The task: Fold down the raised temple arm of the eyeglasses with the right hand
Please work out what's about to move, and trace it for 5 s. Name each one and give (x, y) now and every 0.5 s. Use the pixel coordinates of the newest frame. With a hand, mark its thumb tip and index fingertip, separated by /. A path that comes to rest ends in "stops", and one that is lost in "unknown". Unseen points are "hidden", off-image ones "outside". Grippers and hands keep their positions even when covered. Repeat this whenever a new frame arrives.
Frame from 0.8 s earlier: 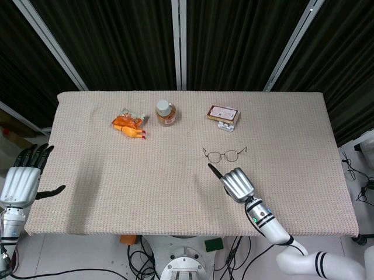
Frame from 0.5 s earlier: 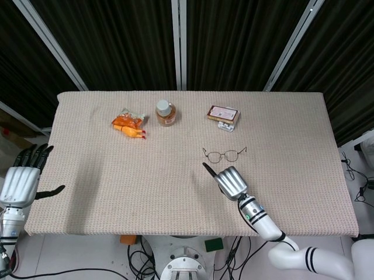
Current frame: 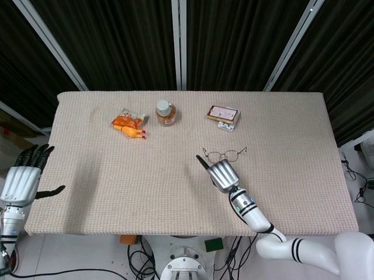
right robot hand: (214, 176)/(197, 156) (221, 169)/(207, 147) (231, 167)/(220, 145) (231, 175)/(219, 154) (228, 180)/(212, 154) (264, 163)/(256, 134) (262, 161)/(255, 135) (246, 165)/(238, 142) (235, 168)/(226, 147) (233, 168)/(224, 147) (228, 173)/(219, 151)

